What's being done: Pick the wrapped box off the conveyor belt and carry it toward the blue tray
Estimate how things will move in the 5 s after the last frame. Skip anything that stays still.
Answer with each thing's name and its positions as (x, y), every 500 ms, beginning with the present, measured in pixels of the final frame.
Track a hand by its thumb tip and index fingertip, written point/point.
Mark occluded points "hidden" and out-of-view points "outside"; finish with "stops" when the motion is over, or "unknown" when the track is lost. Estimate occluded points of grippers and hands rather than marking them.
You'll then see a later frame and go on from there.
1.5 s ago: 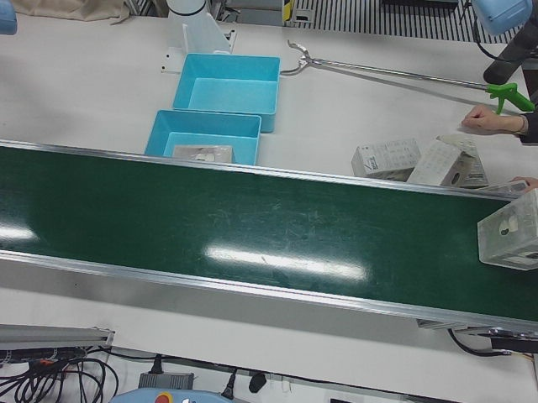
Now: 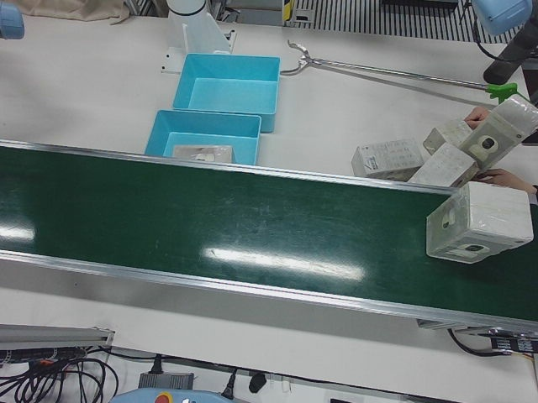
large plastic-wrapped white box: (477, 223) (463, 221) (448, 219) (433, 218) (416, 216) (399, 214) (383, 212) (364, 210) (344, 208) (328, 206) (312, 204)
wrapped white box with camera picture: (499, 133) (500, 128) (501, 124) (500, 119) (497, 114) (495, 110) (498, 114) (500, 118) (501, 120) (500, 114) (499, 107)
human hand on the left: (483, 171)/(473, 177) (490, 164)/(473, 170) (498, 156)/(473, 164) (501, 151)/(472, 158) (496, 151)/(469, 156) (492, 151)/(468, 153) (494, 151)/(474, 148) (497, 152)/(476, 148) (503, 151)/(479, 148) (515, 141)/(496, 141) (527, 131)/(513, 134)
human hand on the right: (467, 123)/(465, 118) (469, 122)/(466, 117) (471, 121)/(467, 116) (475, 122)/(470, 115) (483, 125)/(475, 115) (490, 128)/(480, 115) (494, 128)/(481, 116) (481, 126)/(471, 118) (468, 124)/(460, 120) stops

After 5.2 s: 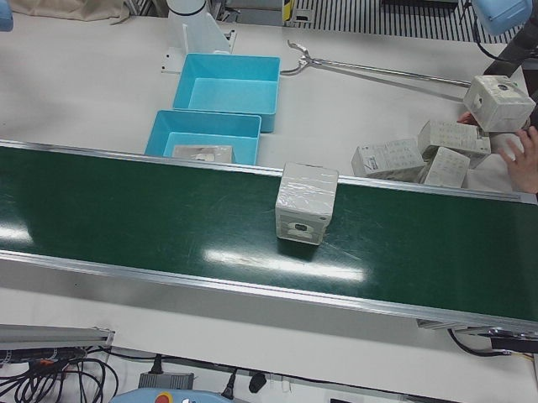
large plastic-wrapped white box: (306, 203) (287, 201) (268, 199) (249, 197) (235, 195) (220, 193) (205, 191) (190, 189) (176, 188) (163, 187) (148, 185)
wrapped white box with camera picture: (499, 104) (497, 108) (495, 111) (494, 114) (494, 115) (494, 115) (494, 116) (496, 116) (504, 122) (511, 128) (513, 132)
wrapped white box with printed text: (454, 141) (454, 141) (453, 141) (453, 141) (453, 141) (453, 140) (453, 140) (454, 139) (458, 134) (462, 129) (460, 130)
human hand on the left: (532, 127)/(519, 131) (521, 132)/(505, 135) (509, 138)/(491, 139) (500, 142)/(479, 142) (499, 143)/(474, 145) (498, 145)/(469, 147) (498, 145)/(469, 146) (501, 145)/(474, 142) (501, 146)/(472, 145) (501, 147)/(470, 147) (503, 147)/(468, 148)
human hand on the right: (469, 123)/(458, 121) (480, 124)/(467, 119) (492, 126)/(476, 117) (501, 127)/(483, 116) (502, 127)/(484, 117) (504, 127)/(485, 117) (504, 127)/(485, 118) (503, 126)/(485, 117) (498, 124)/(483, 116) (492, 121)/(482, 114) (489, 121)/(479, 114)

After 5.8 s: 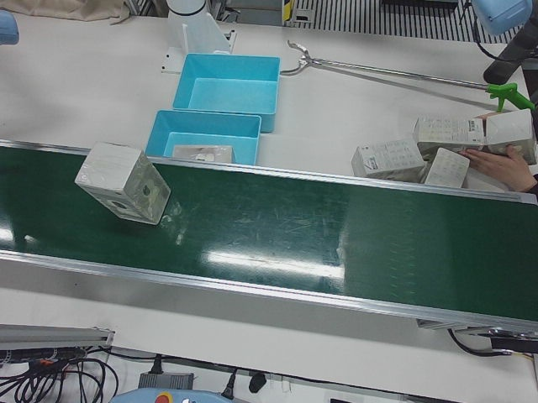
large plastic-wrapped white box: (124, 183) (107, 181) (91, 179) (83, 179) (70, 177) (54, 174) (45, 172) (39, 169) (39, 134) (58, 70) (117, 86)
wrapped white box with camera picture: (510, 136) (514, 135) (519, 134) (524, 133) (524, 132) (523, 130) (525, 129) (528, 128) (528, 128) (525, 130) (523, 130)
wrapped white box with printed text: (450, 137) (452, 135) (454, 132) (460, 130) (468, 130) (477, 131) (483, 130) (488, 128) (488, 128) (481, 128) (477, 129)
five-fingered robot hand: outside outside outside outside outside (10, 126)/(0, 178) (9, 128)/(9, 178) (8, 130)/(20, 179) (7, 96)/(29, 149) (18, 28)/(43, 91) (73, 31)/(91, 102)
human hand on the left: (509, 147)/(466, 149) (512, 144)/(472, 147) (515, 142)/(479, 144) (519, 139)/(486, 142) (516, 142)/(479, 145) (510, 146)/(469, 149) (514, 145)/(473, 147) (520, 143)/(480, 144) (520, 142)/(483, 142) (513, 144)/(479, 142) (513, 144)/(477, 144)
human hand on the right: (487, 124)/(475, 118) (489, 127)/(479, 115) (492, 130)/(483, 112) (498, 126)/(487, 110) (491, 127)/(475, 114) (481, 130)/(460, 120) (485, 130)/(465, 121) (492, 130)/(474, 120) (496, 130)/(479, 120) stops

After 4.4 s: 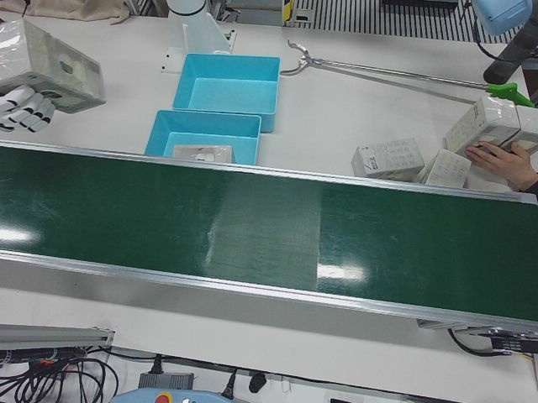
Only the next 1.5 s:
large plastic-wrapped white box: (46, 67) (105, 83) (164, 98) (211, 111)
wrapped white box with printed text: (482, 128) (477, 129) (473, 131) (470, 132)
five-fingered robot hand: (7, 27)/(33, 89) (62, 30)/(82, 99) (117, 33)/(131, 110) (161, 36)/(170, 118)

